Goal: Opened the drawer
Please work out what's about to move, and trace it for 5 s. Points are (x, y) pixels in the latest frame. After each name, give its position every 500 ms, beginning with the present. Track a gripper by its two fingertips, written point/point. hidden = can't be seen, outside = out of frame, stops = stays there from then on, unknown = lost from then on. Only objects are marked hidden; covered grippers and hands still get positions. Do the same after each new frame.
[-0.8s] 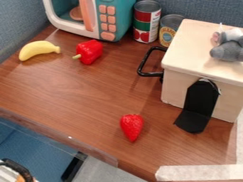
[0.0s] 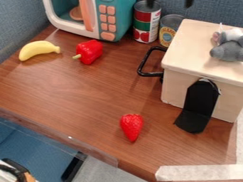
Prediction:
wooden drawer with red front and black handle: (196, 68) (196, 68) (196, 68) (196, 68) (190, 67) (182, 66) (170, 63) (158, 61) (149, 59) (145, 57) (144, 56)
red bell pepper: (89, 52) (89, 52) (89, 52) (89, 52) (89, 52) (89, 52) (89, 52) (89, 52) (89, 52) (71, 43) (52, 33)
yellow banana: (38, 49) (38, 49) (38, 49) (38, 49) (38, 49) (38, 49) (38, 49) (38, 49) (38, 49) (28, 49) (19, 49)
black robot gripper: (150, 8)/(188, 8) (116, 34)/(146, 34) (124, 51)/(147, 51) (132, 68)/(147, 67) (130, 70)/(141, 70) (124, 68)/(133, 68) (113, 65)/(121, 65) (102, 62)/(110, 61) (94, 51)/(105, 51) (85, 38)/(104, 35) (79, 29)/(104, 25)

